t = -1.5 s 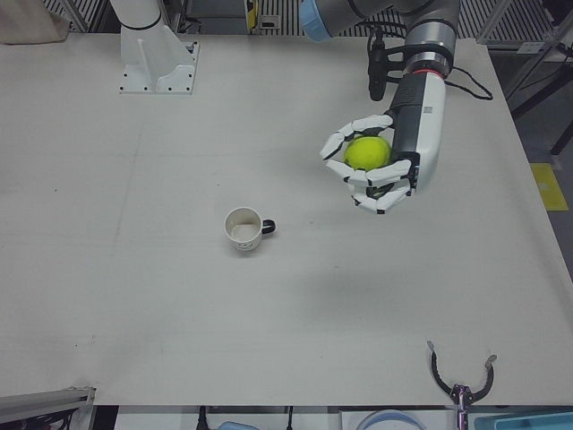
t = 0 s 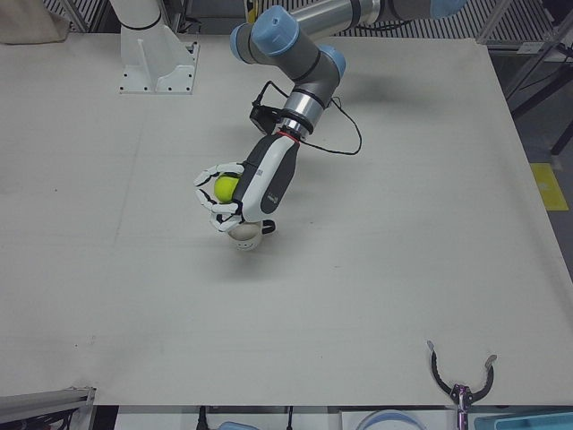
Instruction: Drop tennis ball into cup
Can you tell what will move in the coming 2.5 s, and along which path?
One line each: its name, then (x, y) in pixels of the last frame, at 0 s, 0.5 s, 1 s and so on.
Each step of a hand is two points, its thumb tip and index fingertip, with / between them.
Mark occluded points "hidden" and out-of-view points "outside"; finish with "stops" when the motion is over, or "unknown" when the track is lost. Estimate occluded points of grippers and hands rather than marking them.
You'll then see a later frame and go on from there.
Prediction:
yellow tennis ball: (228, 188) (226, 189) (236, 211) (246, 230) stops
robot hand: (196, 184)/(199, 192) (197, 184)/(190, 205) (200, 185)/(189, 224) (214, 179)/(213, 236) (241, 166)/(264, 236) (257, 158)/(295, 236)

